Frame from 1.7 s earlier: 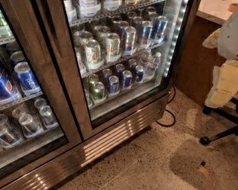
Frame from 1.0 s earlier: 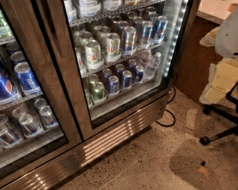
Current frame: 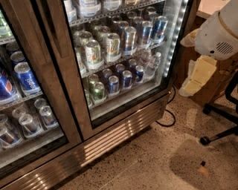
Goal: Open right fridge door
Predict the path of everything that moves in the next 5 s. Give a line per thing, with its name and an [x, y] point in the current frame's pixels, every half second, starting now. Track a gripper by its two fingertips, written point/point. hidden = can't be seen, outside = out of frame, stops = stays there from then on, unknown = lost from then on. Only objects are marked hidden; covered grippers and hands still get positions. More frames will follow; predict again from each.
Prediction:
robot gripper: [181, 43]/[180, 93] [162, 40]/[161, 83] [147, 42]/[146, 74] [137, 42]/[136, 68] [132, 34]/[134, 66] [123, 29]/[126, 56] [116, 25]/[121, 50] [111, 22]/[117, 44] [106, 20]/[112, 41] [98, 20]/[105, 40] [90, 20]/[98, 39]

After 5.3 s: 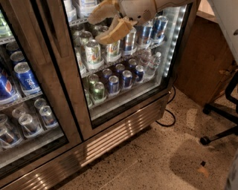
robot gripper: [89, 20]/[96, 39] [89, 9]/[103, 48] [89, 3]/[107, 53] [87, 3]/[105, 52] [82, 7]/[99, 49] [73, 15]/[86, 45] [68, 19]/[81, 44] [67, 18]/[80, 43] [67, 16]/[78, 41] [65, 14]/[77, 39] [62, 12]/[75, 36]

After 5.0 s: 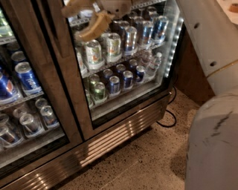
robot gripper: [62, 12]/[75, 36] [63, 13]/[73, 35] [61, 12]/[66, 33] [62, 14]/[68, 35] [62, 16]/[69, 37] [63, 19]/[70, 40] [64, 22]/[70, 42] [64, 21]/[77, 48] [64, 20]/[82, 52] [63, 19]/[82, 52] [63, 19]/[73, 43]

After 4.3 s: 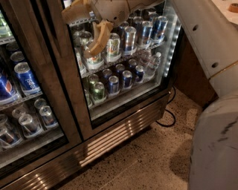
robot gripper: [63, 19]/[85, 55] [63, 19]/[76, 46] [63, 20]/[66, 38] [62, 21]/[60, 32] [60, 21]/[58, 31] [58, 22]/[57, 31] [55, 23]/[56, 30] [52, 24]/[56, 30] [51, 24]/[55, 29] [50, 24]/[54, 29] [49, 24]/[53, 29]

